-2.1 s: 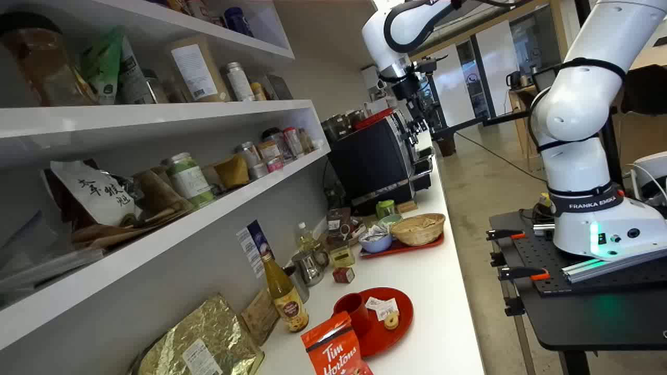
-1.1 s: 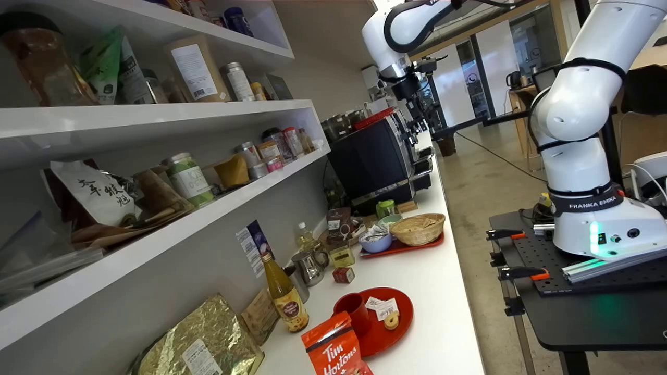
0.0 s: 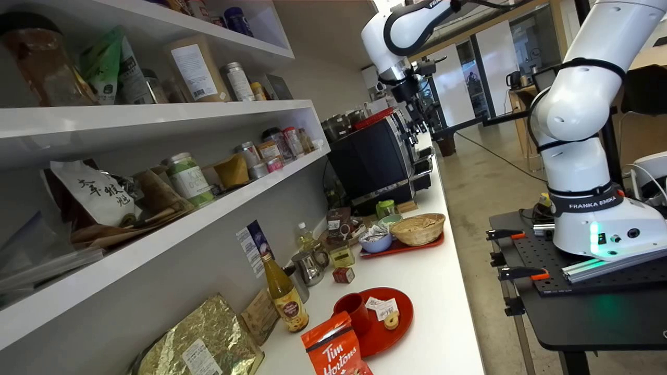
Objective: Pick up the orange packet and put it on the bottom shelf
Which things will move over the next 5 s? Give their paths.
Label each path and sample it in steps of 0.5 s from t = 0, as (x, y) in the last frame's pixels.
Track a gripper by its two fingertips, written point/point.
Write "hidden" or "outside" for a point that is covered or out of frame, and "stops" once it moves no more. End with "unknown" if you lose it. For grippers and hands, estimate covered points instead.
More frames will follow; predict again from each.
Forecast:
gripper: (426, 124)/(426, 133) (423, 155)/(427, 164) (438, 208)/(454, 218) (435, 241)/(457, 253) (401, 257)/(420, 274) (389, 278)/(406, 299) (382, 308)/(401, 333) (367, 321)/(387, 351) (358, 331)/(375, 364) (349, 338)/(365, 371) (346, 342)/(358, 372)

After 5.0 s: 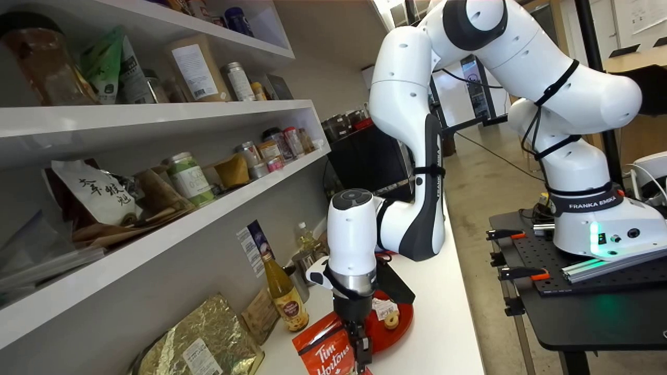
orange Tim Hortons packet: (332, 361) (334, 365) (340, 355) (345, 343) (347, 301) (346, 232) (349, 174) (356, 140) (353, 129) (340, 127) (328, 127)
gripper: (346, 342)/(358, 372) (351, 356)/(356, 367) (356, 363)/(357, 363) (365, 353)/(365, 354) (370, 310)/(371, 310) (363, 232)/(363, 232) (363, 174)/(363, 174) (368, 140)/(368, 140) (365, 129)/(365, 130) (353, 128)/(353, 128) (336, 123)/(336, 124)

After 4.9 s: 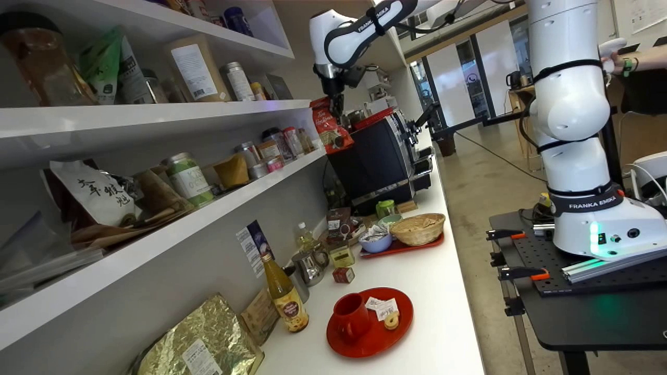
orange Tim Hortons packet: (330, 126) (321, 128) (311, 130) (303, 132) (298, 132) (295, 133) (298, 134) (300, 136) (297, 137) stops
gripper: (340, 125)/(340, 125) (330, 124)/(329, 124) (321, 129)/(321, 129) (312, 130)/(312, 130) (308, 129)/(307, 129) (301, 126)/(301, 126) (304, 125)/(304, 125) (309, 131)/(309, 131) (304, 134)/(304, 134) stops

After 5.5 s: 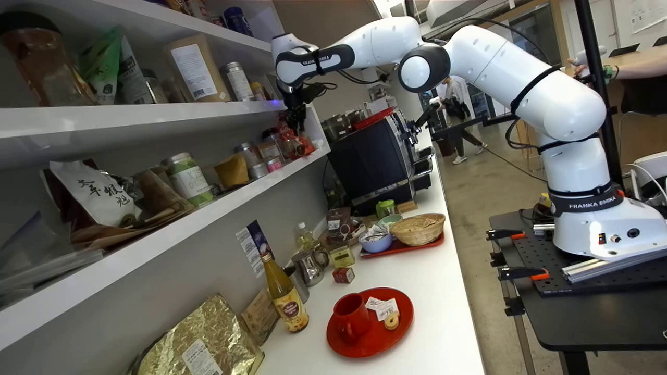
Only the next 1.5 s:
gripper: (303, 131)/(298, 136) (312, 118)/(302, 129) (320, 120)/(312, 129) (329, 139)/(322, 150)

